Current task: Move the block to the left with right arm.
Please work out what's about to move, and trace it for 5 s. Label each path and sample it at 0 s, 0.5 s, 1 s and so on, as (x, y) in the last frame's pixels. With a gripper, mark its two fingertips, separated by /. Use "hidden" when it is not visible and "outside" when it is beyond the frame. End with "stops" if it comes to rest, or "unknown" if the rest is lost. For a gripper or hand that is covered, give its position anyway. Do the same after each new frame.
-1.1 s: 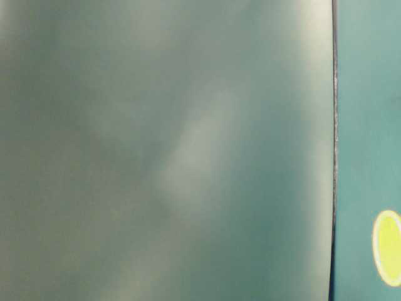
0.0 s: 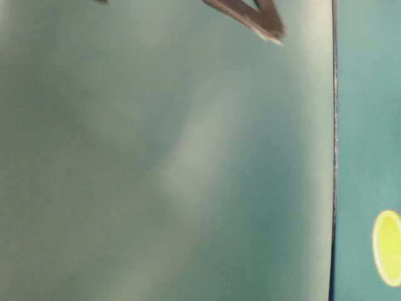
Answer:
black robot gripper: (281, 43)/(284, 38) (340, 75)/(343, 68) (371, 67)/(385, 62) (380, 85)/(390, 80) (390, 102)/(396, 99) (397, 116)/(400, 113) outside outside outside outside outside

